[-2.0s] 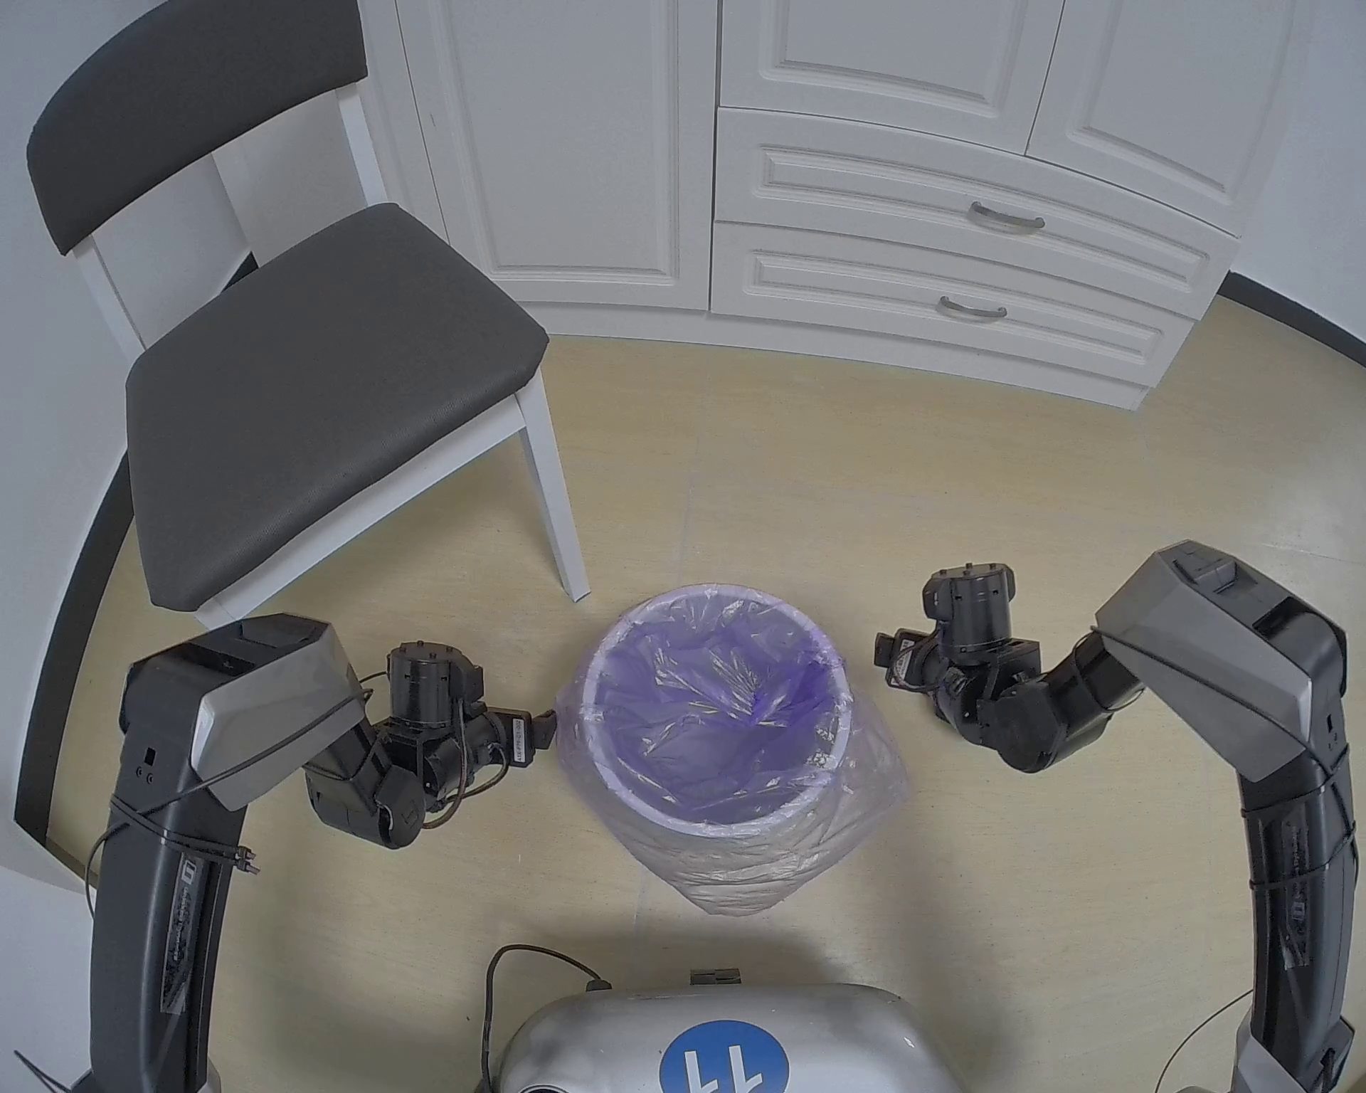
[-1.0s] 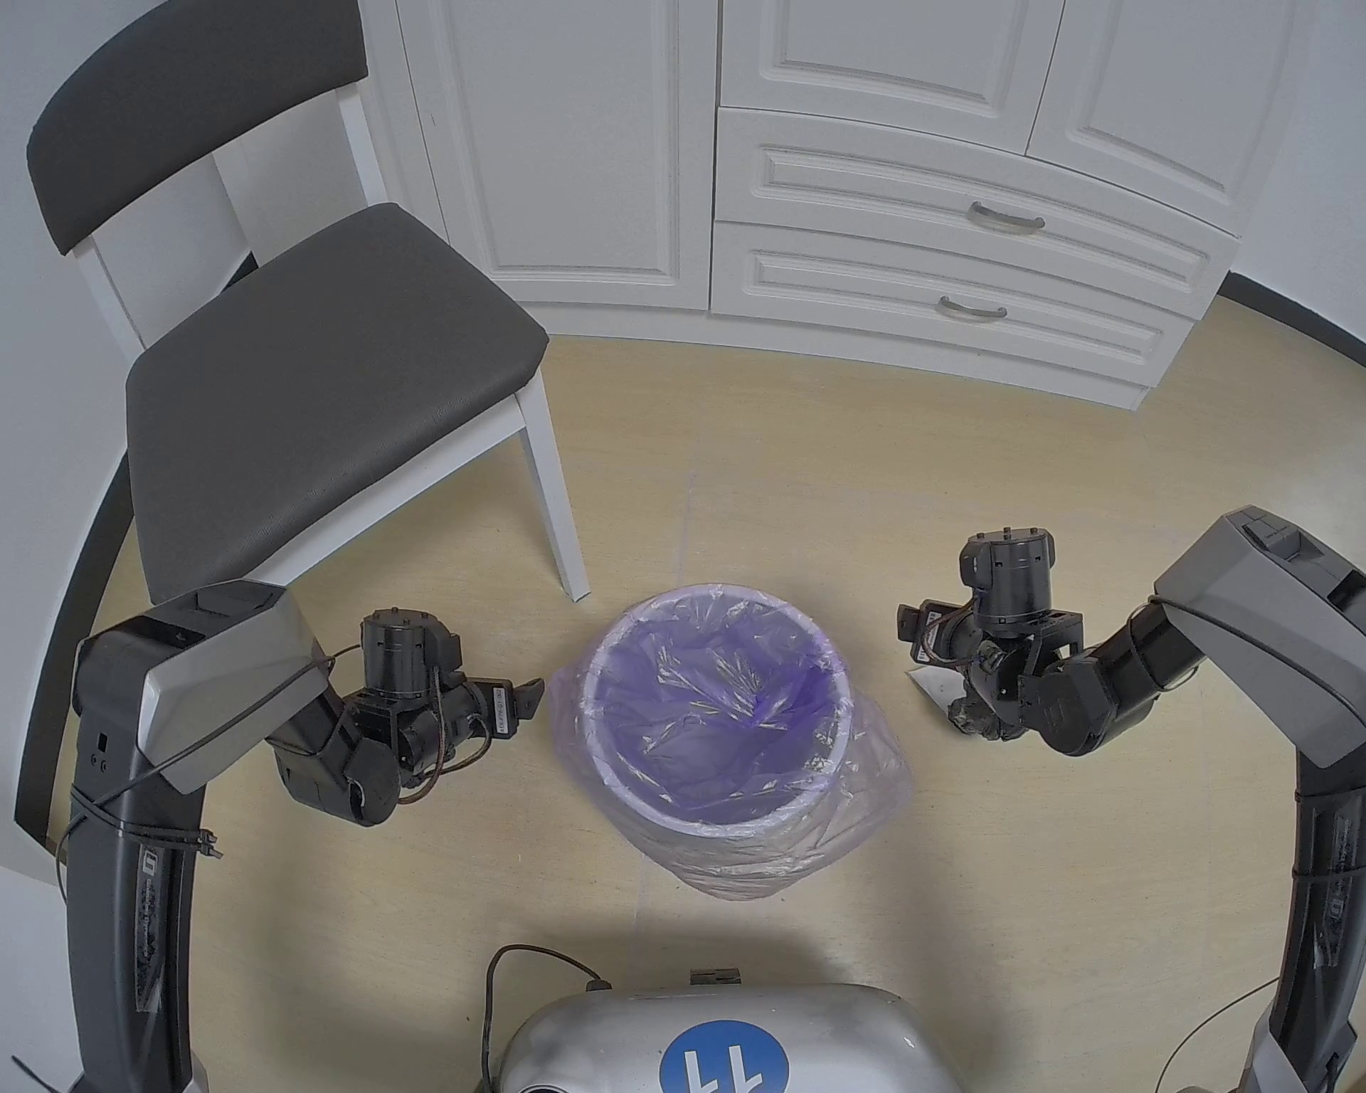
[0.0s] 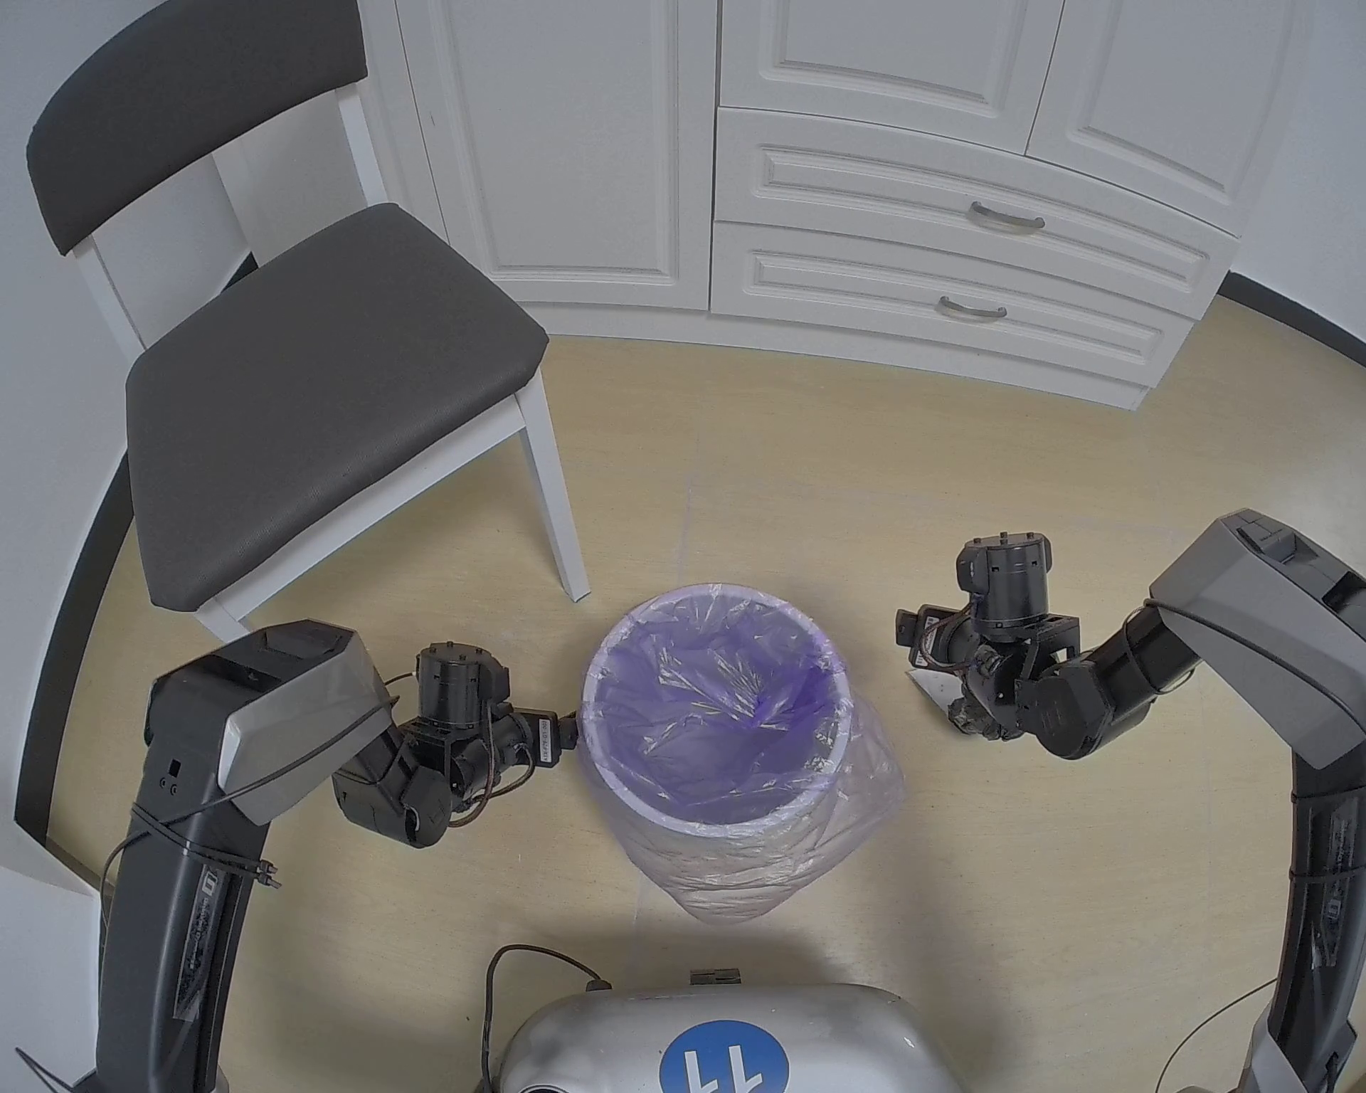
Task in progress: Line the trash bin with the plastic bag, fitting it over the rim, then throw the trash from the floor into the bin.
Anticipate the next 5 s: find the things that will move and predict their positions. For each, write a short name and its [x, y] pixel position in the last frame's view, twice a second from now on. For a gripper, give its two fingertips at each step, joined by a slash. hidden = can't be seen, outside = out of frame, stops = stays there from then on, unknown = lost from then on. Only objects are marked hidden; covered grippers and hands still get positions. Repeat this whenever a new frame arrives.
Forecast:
robot's left gripper: [495, 706]/[577, 714] [515, 707]/[596, 716] [517, 705]/[599, 717] [477, 693]/[561, 706] [451, 657]/[537, 667] [481, 685]/[568, 700] [515, 718]/[600, 731] [510, 717]/[595, 728] [488, 719]/[577, 730] [440, 724]/[532, 730] [412, 694]/[508, 698]
robot's right gripper: [906, 618]/[996, 634] [906, 620]/[995, 636] [902, 628]/[991, 644] [903, 626]/[992, 641] [903, 623]/[993, 639] [902, 625]/[992, 640] [902, 624]/[992, 639] [901, 625]/[991, 640] [912, 606]/[1007, 614] [963, 537]/[1069, 531] [1023, 471]/[1132, 474]

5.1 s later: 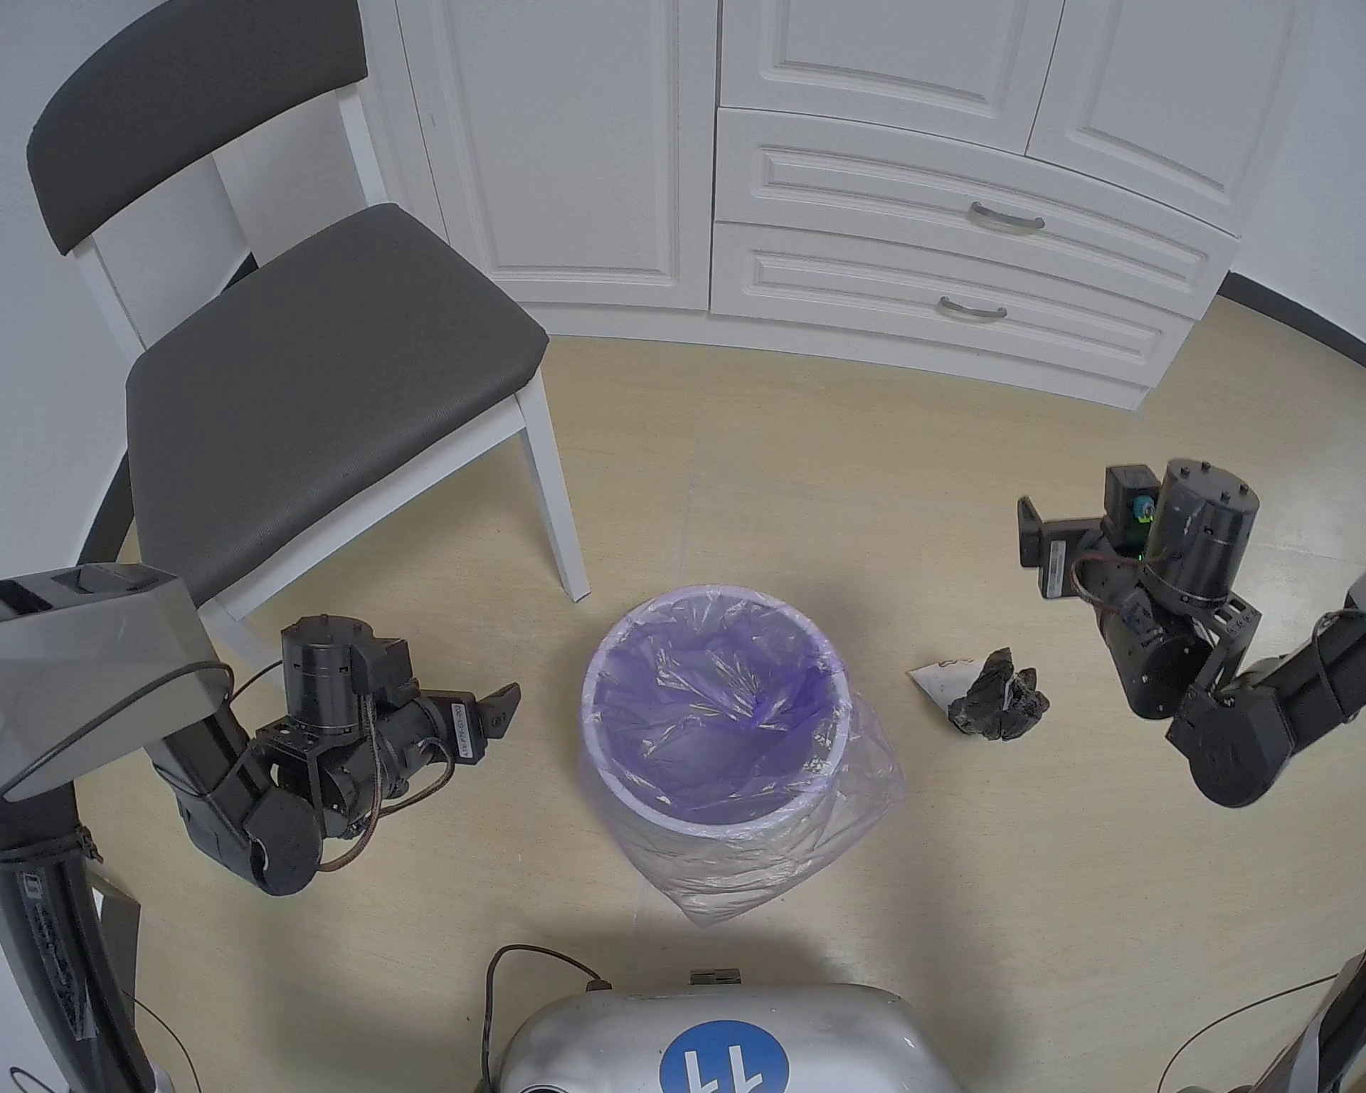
robot's left gripper: [416, 686]/[513, 690] [432, 665]/[535, 673] [441, 679]/[546, 691] [550, 609]/[653, 650] [611, 594]/[698, 644] [617, 579]/[708, 614] [619, 603]/[713, 642] [590, 558]/[698, 605] [465, 590]/[595, 648] [246, 600]/[371, 637] [180, 588]/[296, 611]
robot's right gripper: [1029, 506]/[1139, 499] [981, 674]/[1096, 646] [892, 648]/[1017, 681] [904, 636]/[1029, 665] [1002, 586]/[1120, 613] [1021, 572]/[1137, 602] [1024, 584]/[1140, 608] [1025, 620]/[1140, 620] [1048, 664]/[1161, 645] [1168, 662]/[1263, 648] [1166, 640]/[1260, 640]

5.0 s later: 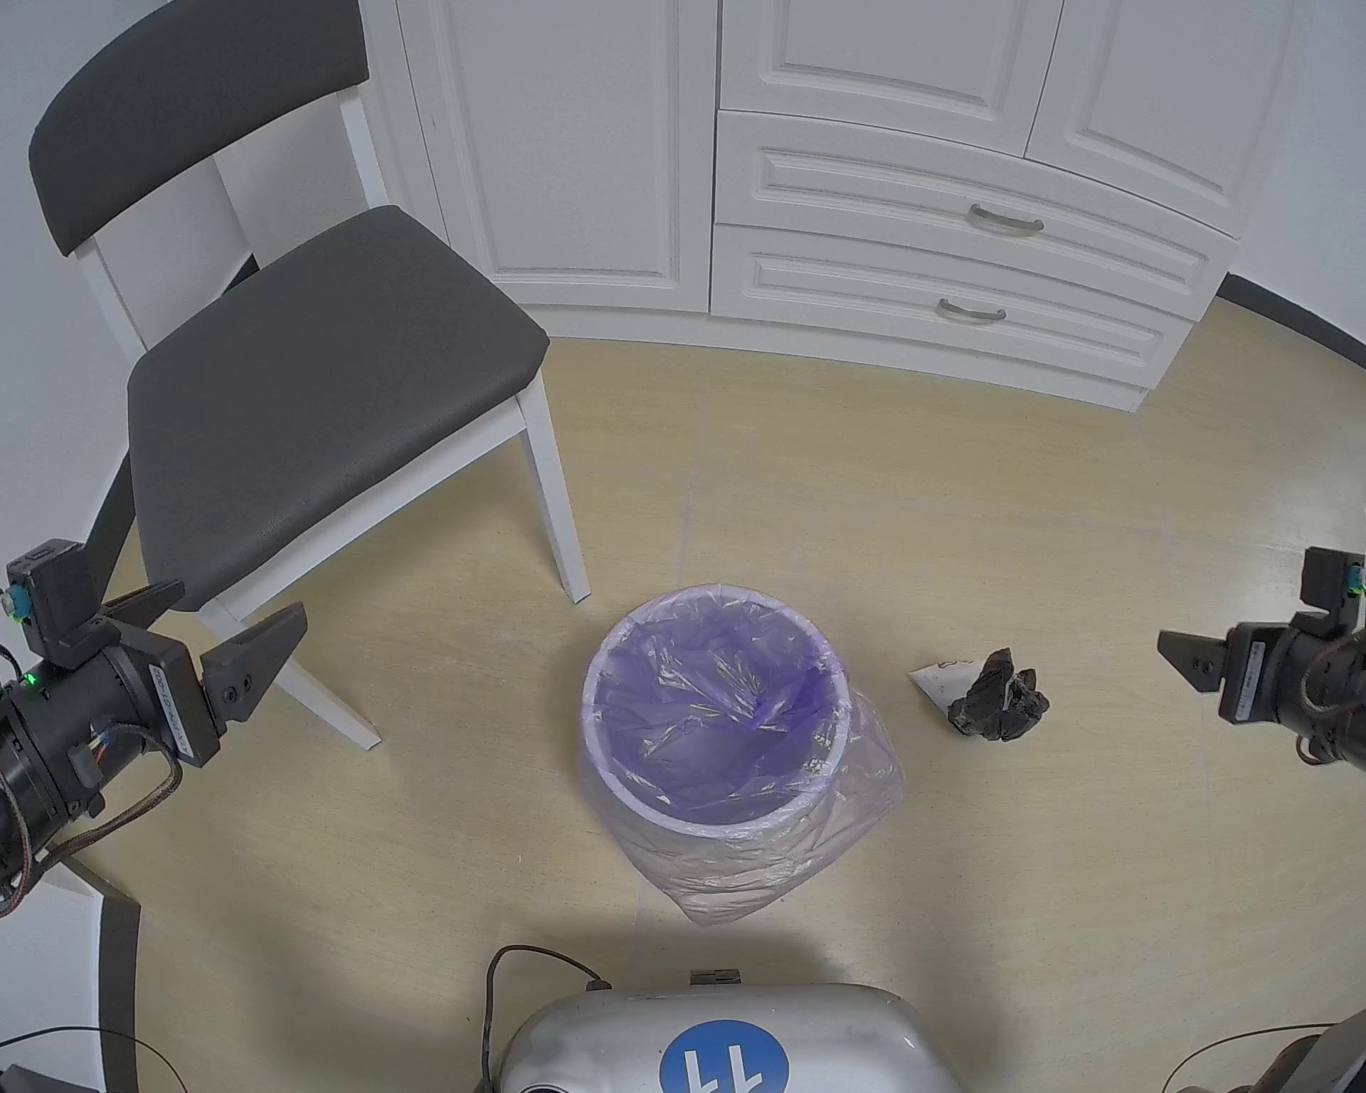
robot's left gripper: [180, 588]/[296, 611] [181, 590]/[297, 610] [179, 584]/[294, 603] [176, 582]/[292, 600] [176, 574]/[292, 591] [175, 575]/[290, 591] [172, 579]/[288, 595] [172, 580]/[287, 597] [171, 579]/[286, 596] [166, 591]/[282, 614] [134, 578]/[248, 606]
robot's right gripper: [1166, 640]/[1260, 640] [1121, 624]/[1211, 629] [1073, 646]/[1152, 664] [1014, 664]/[1085, 689] [997, 651]/[1060, 684] [987, 649]/[1047, 679] [977, 680]/[1039, 708] [978, 695]/[1041, 720] [979, 695]/[1042, 720] [1010, 707]/[1014, 709] [1014, 714]/[1018, 714]

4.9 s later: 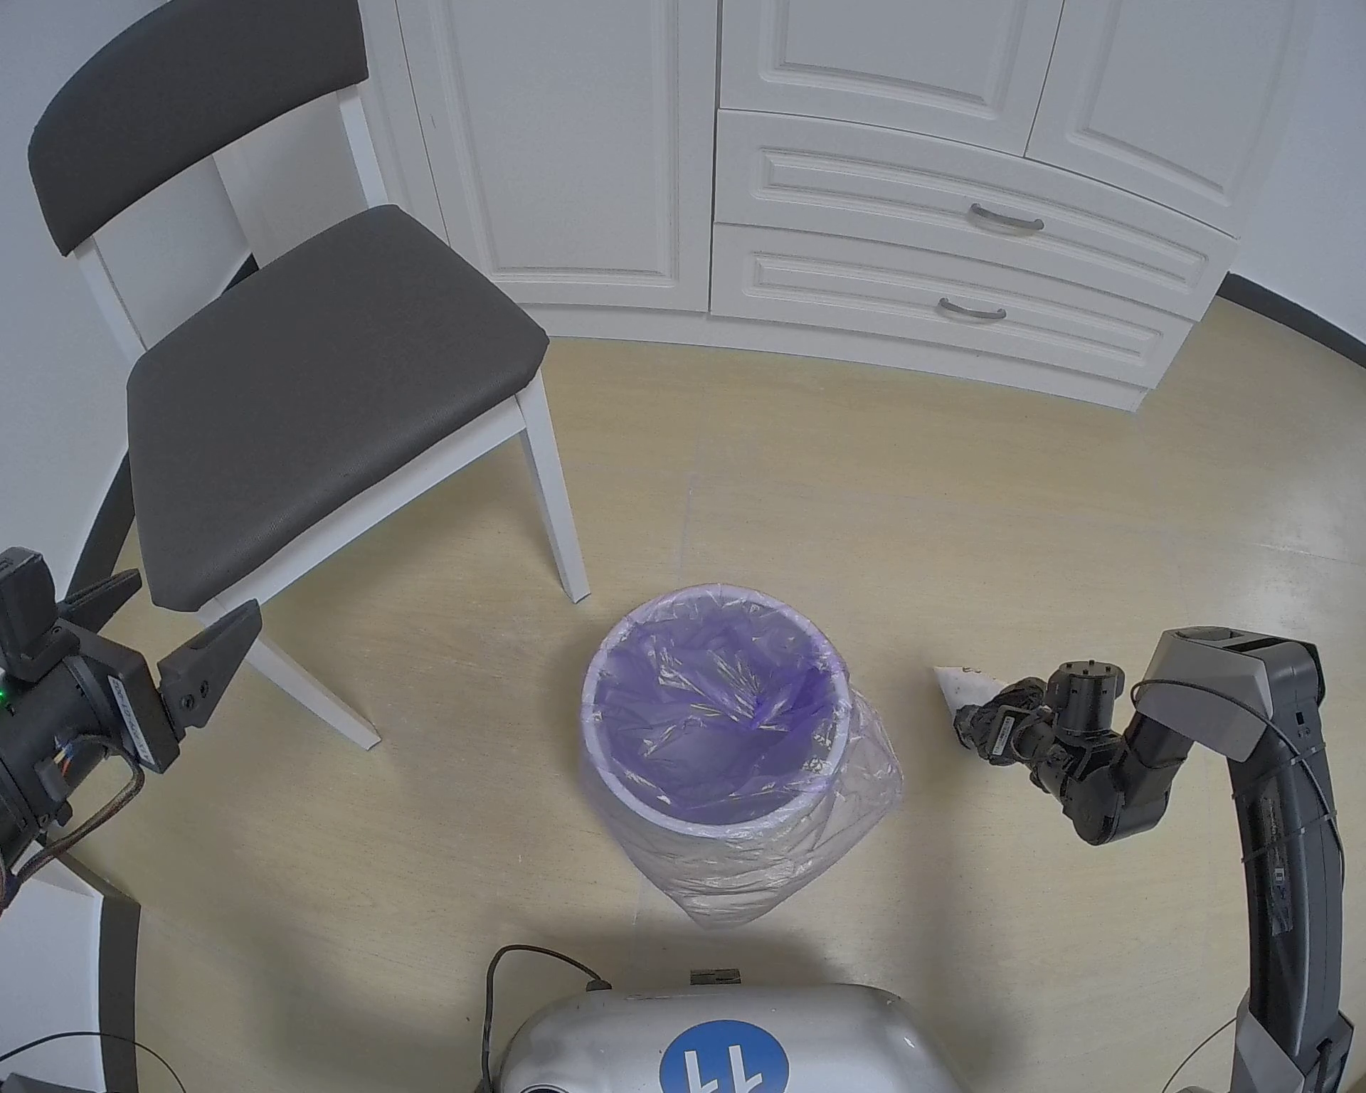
crumpled black and white trash: [990, 711] [1020, 704] [1046, 606] [939, 557] [860, 624] [769, 672] [730, 712] [724, 739] [729, 739] [746, 729] [754, 725]
robot's left gripper: [137, 579]/[251, 607] [118, 566]/[229, 591] [81, 538]/[188, 559] [39, 508]/[141, 526] outside/[91, 531] outside/[69, 528] outside/[62, 529] outside/[62, 530] outside/[63, 531] outside/[64, 531] outside/[69, 542]
robot's right gripper: [1011, 716]/[1015, 717] [1036, 711]/[1041, 711] [1067, 623]/[1073, 620] [991, 580]/[998, 576] [904, 643]/[911, 639] [821, 623]/[828, 624] [753, 695]/[760, 697] [756, 718]/[762, 719] [724, 698]/[730, 701] [777, 703]/[783, 704] [781, 706]/[787, 707]

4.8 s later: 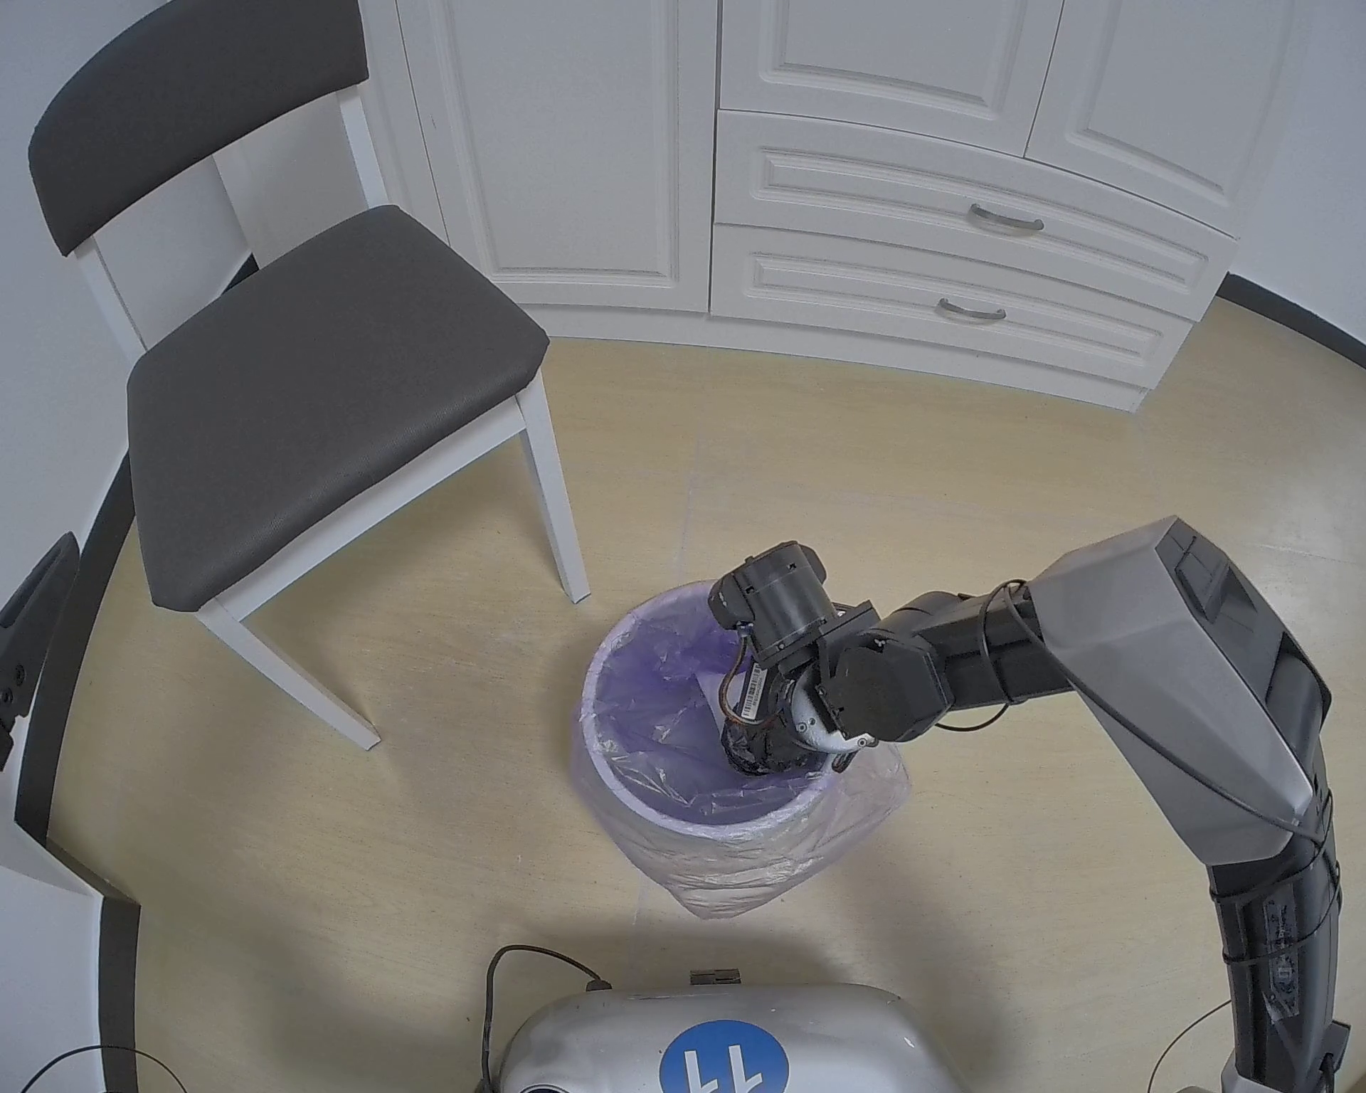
robot's left gripper: outside/[68, 540] outside/[71, 543] outside/[74, 545] outside/[74, 546] outside/[90, 567] [17, 554]/[123, 609] [28, 568]/[123, 600] [19, 605]/[102, 611] outside/[66, 682] outside/[59, 851] outside/[21, 846]
robot's right gripper: [800, 699]/[806, 701] [749, 677]/[754, 680] [739, 662]/[750, 670] [703, 622]/[792, 680] [748, 641]/[862, 670] [906, 619]/[1022, 598] [1202, 557]/[1281, 562] [1335, 571]/outside [1340, 792]/outside [1342, 861]/outside [1365, 841]/outside

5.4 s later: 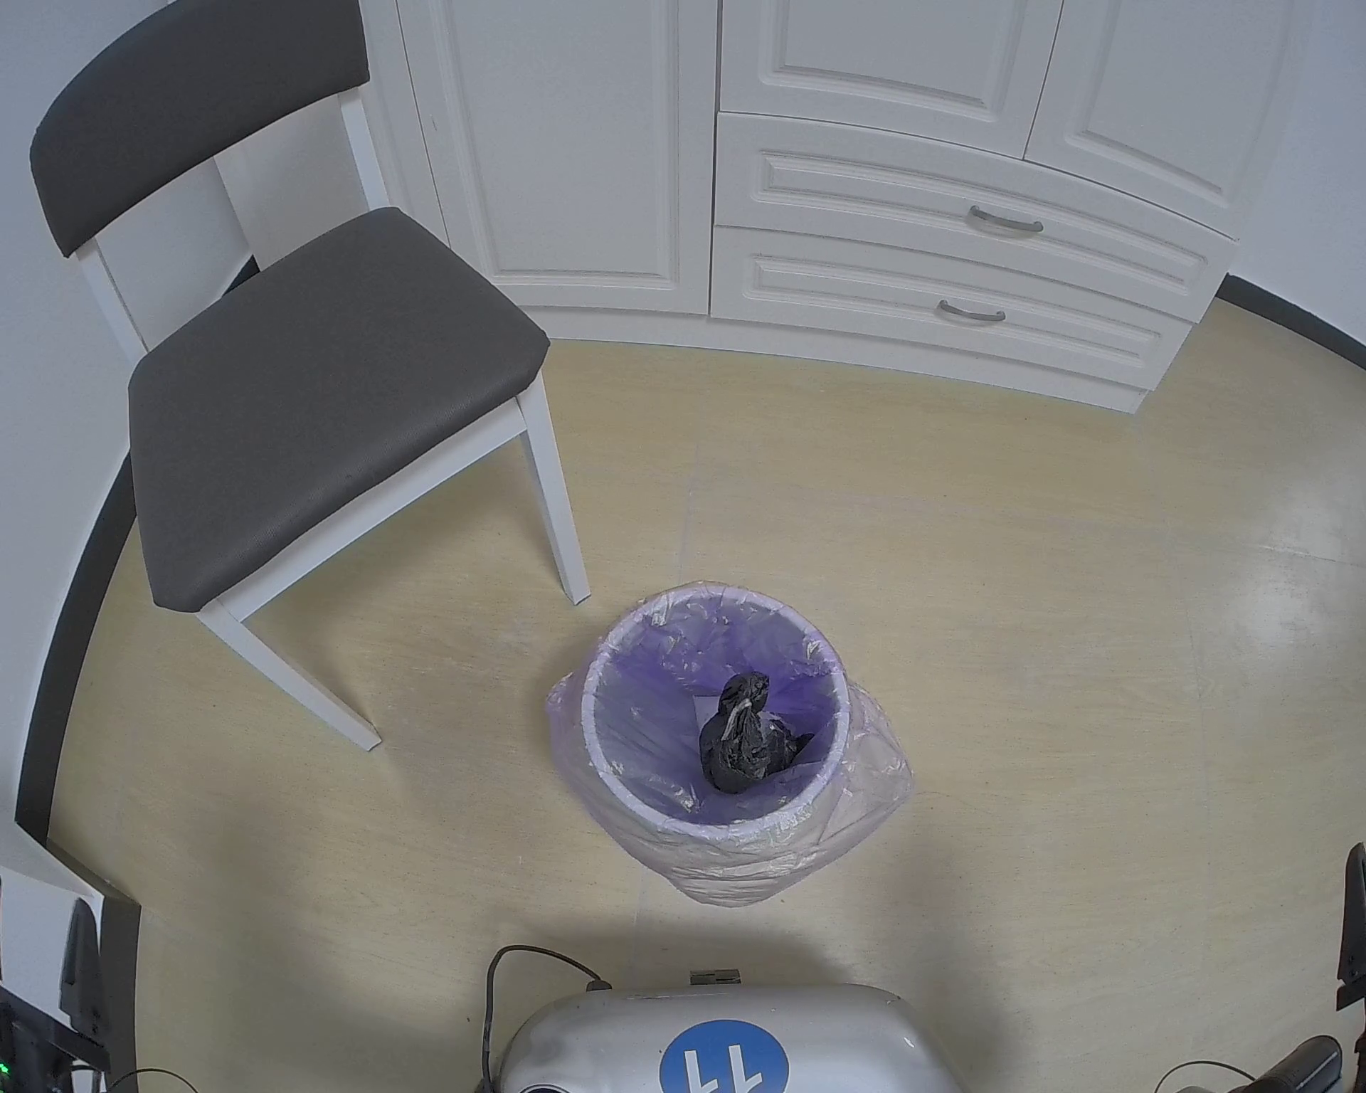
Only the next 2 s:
robot's left gripper: outside/[78, 899] [40, 909]/[132, 942] [64, 915]/[161, 966] [59, 916]/[156, 964] unknown
robot's right gripper: [1357, 848]/outside [1307, 894]/outside [1303, 898]/outside [1269, 933]/[1343, 882] unknown

